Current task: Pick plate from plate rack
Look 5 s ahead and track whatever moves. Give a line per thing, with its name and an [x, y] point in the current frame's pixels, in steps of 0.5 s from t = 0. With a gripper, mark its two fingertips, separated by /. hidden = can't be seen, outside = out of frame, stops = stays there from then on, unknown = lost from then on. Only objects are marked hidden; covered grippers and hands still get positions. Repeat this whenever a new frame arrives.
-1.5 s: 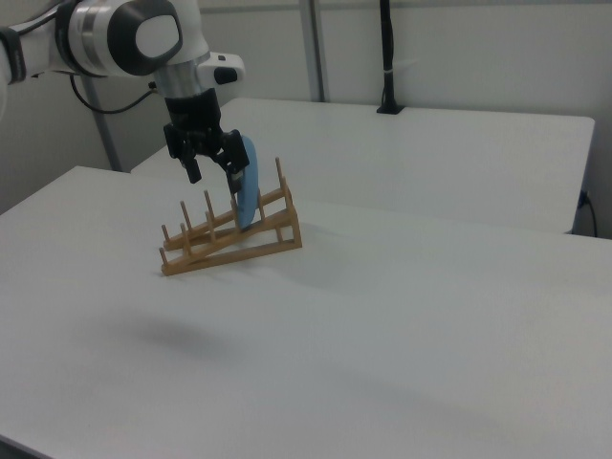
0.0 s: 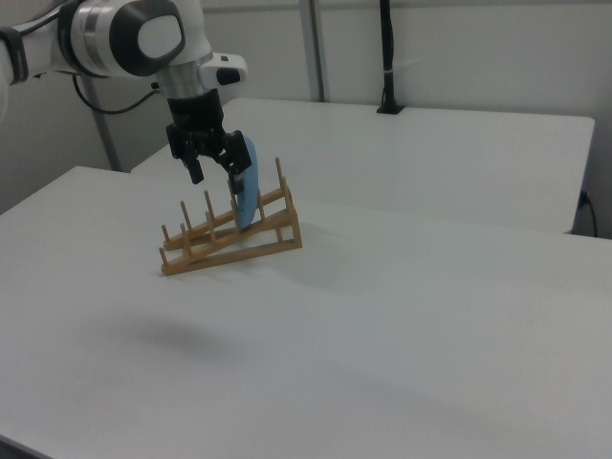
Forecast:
gripper: [239, 191]/[202, 183] [239, 191]/[202, 183] [239, 192]/[202, 183] [239, 192]/[202, 184] [245, 190]/[208, 181] [252, 175]/[215, 168] [260, 137]/[224, 139] [256, 142]/[228, 150] [259, 148]/[235, 158] [262, 156]/[248, 163] [260, 156]/[253, 159]

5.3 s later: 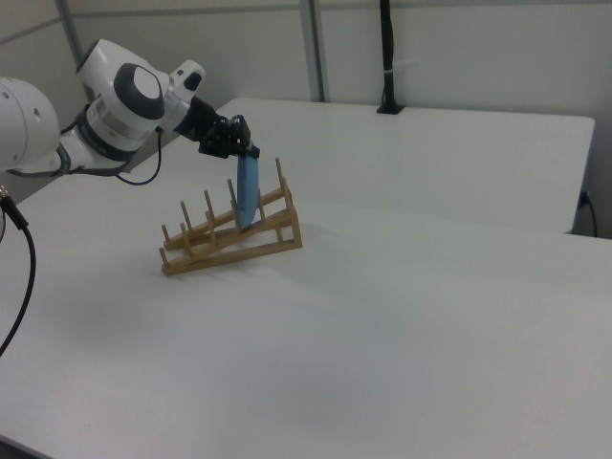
blue plate: [248, 183] [247, 160] [246, 138] [257, 131] [278, 137] [288, 176] [292, 232] [295, 288] [296, 292] [297, 295] [297, 298]
gripper: [259, 155]/[254, 157] [257, 143]/[253, 145] [254, 115]/[251, 116] [265, 87]/[263, 88] [298, 111]/[296, 110] [335, 189]/[332, 188] [340, 255]/[337, 253] [338, 297]/[335, 295] [343, 317]/[337, 313] [360, 320]/[327, 297] [303, 256]/[264, 237]

